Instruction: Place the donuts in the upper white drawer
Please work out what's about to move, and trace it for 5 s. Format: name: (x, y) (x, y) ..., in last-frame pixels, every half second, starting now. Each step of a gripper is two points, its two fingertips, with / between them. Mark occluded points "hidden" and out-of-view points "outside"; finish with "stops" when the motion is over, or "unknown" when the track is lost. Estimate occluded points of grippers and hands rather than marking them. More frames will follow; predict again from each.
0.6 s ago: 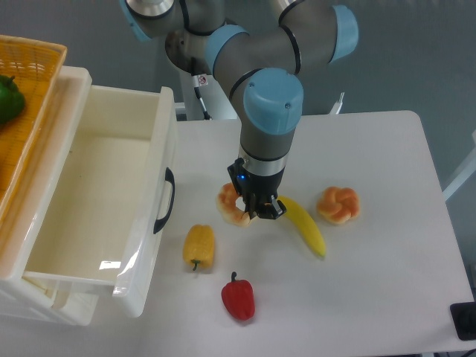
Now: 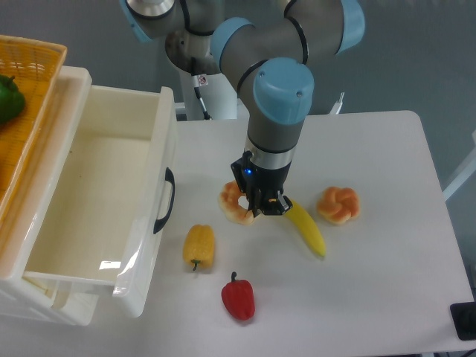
braided ring donut: (239, 203) (225, 198) (210, 193) (196, 186) (185, 167) (157, 151) (131, 137) (120, 146) (113, 148) (106, 150) (108, 169)
gripper: (258, 214)/(258, 214) (246, 208)/(246, 208) (227, 204)/(227, 204) (217, 200)/(217, 200) (213, 171)/(213, 171) (170, 143)/(170, 143) (155, 146)/(155, 146) (142, 157)/(142, 157) (143, 163)/(133, 157) (143, 168)/(124, 156) (143, 170)/(121, 158)

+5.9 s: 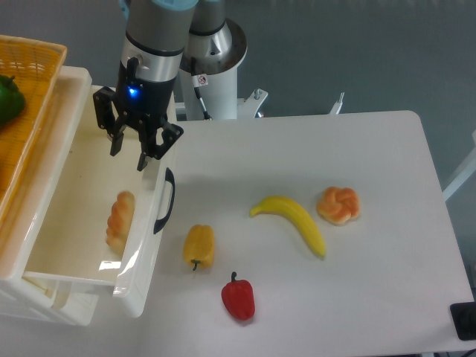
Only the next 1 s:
braided ring donut: (120, 222) (128, 225) (129, 226)
gripper: (144, 169)/(118, 154) (155, 177)/(126, 161) (183, 192)/(145, 172)

